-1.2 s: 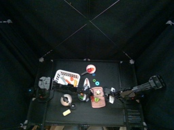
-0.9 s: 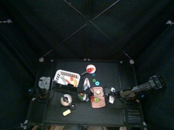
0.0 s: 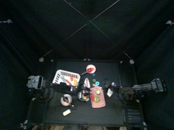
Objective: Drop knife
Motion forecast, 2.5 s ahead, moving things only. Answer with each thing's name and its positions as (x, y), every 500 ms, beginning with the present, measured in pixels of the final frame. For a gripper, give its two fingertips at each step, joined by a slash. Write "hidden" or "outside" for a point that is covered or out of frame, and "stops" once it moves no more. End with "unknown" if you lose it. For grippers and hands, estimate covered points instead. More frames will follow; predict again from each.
pink toy knife: (99, 87) (103, 80) (103, 79) (103, 80) (103, 82) (103, 82)
left gripper: (92, 90)/(91, 94) (88, 93)/(87, 96) (87, 93)/(86, 96) (87, 94)/(87, 95) stops
right gripper: (101, 89)/(102, 88) (105, 82)/(105, 81) (105, 82)/(106, 81) (105, 82)/(106, 81) (105, 83)/(105, 82) (103, 82)/(104, 81)

